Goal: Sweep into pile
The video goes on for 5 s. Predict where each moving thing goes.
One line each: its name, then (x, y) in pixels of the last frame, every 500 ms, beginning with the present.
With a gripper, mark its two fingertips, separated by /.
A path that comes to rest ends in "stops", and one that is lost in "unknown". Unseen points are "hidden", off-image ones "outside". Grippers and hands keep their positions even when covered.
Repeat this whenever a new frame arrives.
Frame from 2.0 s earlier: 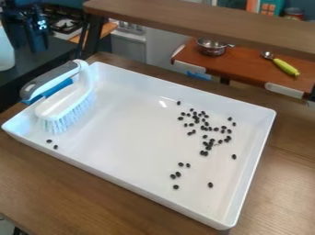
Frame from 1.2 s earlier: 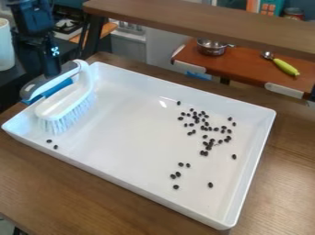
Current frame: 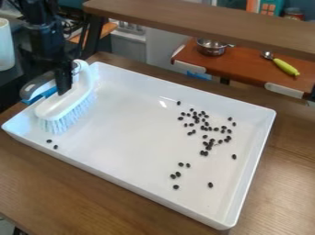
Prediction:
white scrub brush with gray handle: (62, 97) (64, 98) (69, 102) (107, 113) (140, 130) (170, 145) (187, 143) (176, 112) (123, 87) (78, 79) (59, 84)
black beans: (201, 136) (201, 136) (201, 136) (201, 136) (201, 136) (204, 139) (208, 143) (211, 144) stops
black robot gripper: (37, 87)/(64, 94) (50, 95)/(65, 100) (56, 98)/(70, 103) (89, 107)/(105, 112) (121, 124)/(142, 129) (154, 140)/(177, 144) (169, 137)/(194, 142) (154, 107)/(179, 110) (103, 81)/(122, 85) (62, 71)/(76, 76) (41, 77)/(55, 82)

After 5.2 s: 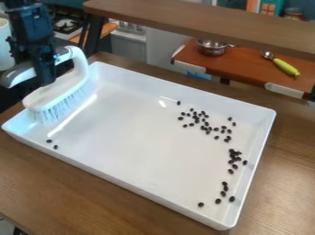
white scrub brush with gray handle: (53, 86) (50, 97) (48, 108) (68, 116) (104, 129) (152, 145) (194, 157) (204, 135) (173, 101) (141, 78) (140, 90)
black beans: (212, 145) (212, 145) (212, 145) (213, 145) (214, 145) (216, 146) (218, 146) stops
black robot gripper: (33, 80)/(48, 85) (32, 92)/(46, 97) (31, 104)/(45, 109) (52, 112)/(68, 117) (86, 123)/(107, 128) (134, 140)/(159, 145) (178, 152)/(206, 157) (185, 128)/(213, 130) (154, 93)/(179, 95) (126, 69)/(147, 72) (126, 83)/(148, 86)

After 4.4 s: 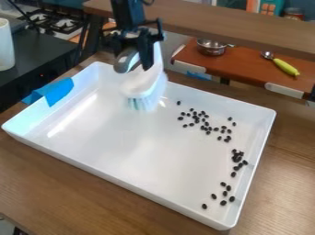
white scrub brush with gray handle: (142, 75) (140, 87) (146, 97) (161, 103) (177, 109) (194, 113) (204, 115) (207, 115) (215, 120) (227, 126) (224, 119)
black beans: (219, 147) (219, 147) (220, 147) (221, 147) (222, 147) (227, 148) (233, 149) (235, 150) (239, 152) (244, 156) (246, 157)
black robot gripper: (125, 67)/(147, 69) (126, 80)/(147, 83) (133, 91)/(154, 94) (149, 98)/(171, 102) (165, 105)/(188, 109) (181, 110)/(205, 114) (189, 110)/(213, 116) (191, 111)/(215, 117) (197, 115)/(222, 121) (208, 122)/(233, 128) (204, 113)/(230, 118)

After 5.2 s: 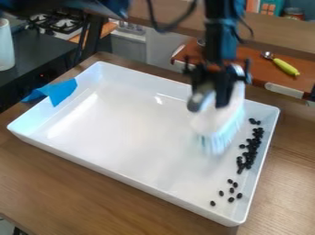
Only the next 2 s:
white scrub brush with gray handle: (218, 110) (152, 83) (108, 90) (103, 101) (99, 108)
black robot gripper: (197, 103)/(221, 107) (130, 77)/(150, 80) (87, 84)/(104, 89) (80, 87)/(105, 90) (76, 88)/(106, 90)

